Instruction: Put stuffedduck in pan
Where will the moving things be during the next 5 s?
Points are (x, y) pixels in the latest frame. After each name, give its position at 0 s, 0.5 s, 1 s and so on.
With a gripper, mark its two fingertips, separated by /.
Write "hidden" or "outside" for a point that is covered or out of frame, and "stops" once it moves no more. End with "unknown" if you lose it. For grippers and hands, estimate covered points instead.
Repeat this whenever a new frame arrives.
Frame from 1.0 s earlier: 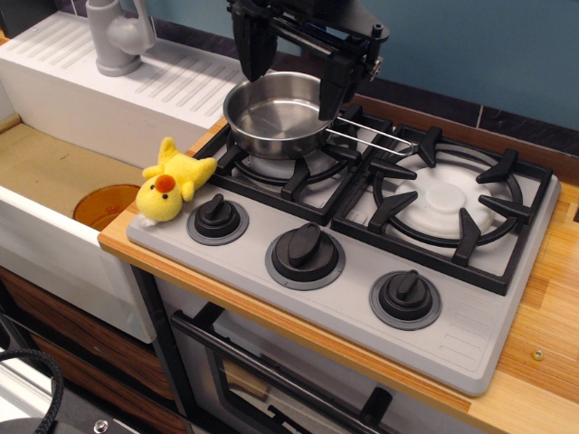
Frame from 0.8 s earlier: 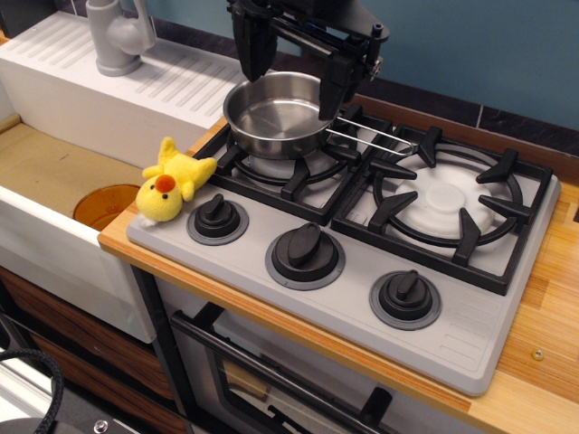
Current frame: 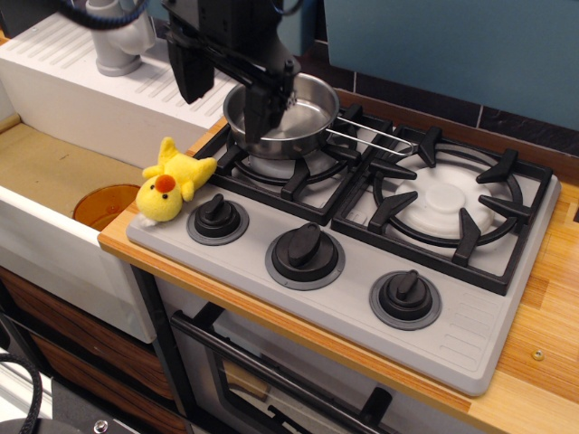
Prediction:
yellow stuffed duck: (174, 183) (174, 183) (173, 183) (167, 184) (163, 189) (185, 105) (252, 33) (277, 39) (280, 112) stops
black robot gripper: (191, 101)/(253, 141) (141, 135)/(198, 174) (139, 161)/(187, 198) (149, 178)/(186, 208) (146, 186)/(179, 213) (164, 100)/(201, 131) (229, 31)/(266, 60) (253, 28)/(297, 60) (261, 33)/(314, 77) (282, 32)/(342, 72) (315, 43)/(376, 82)

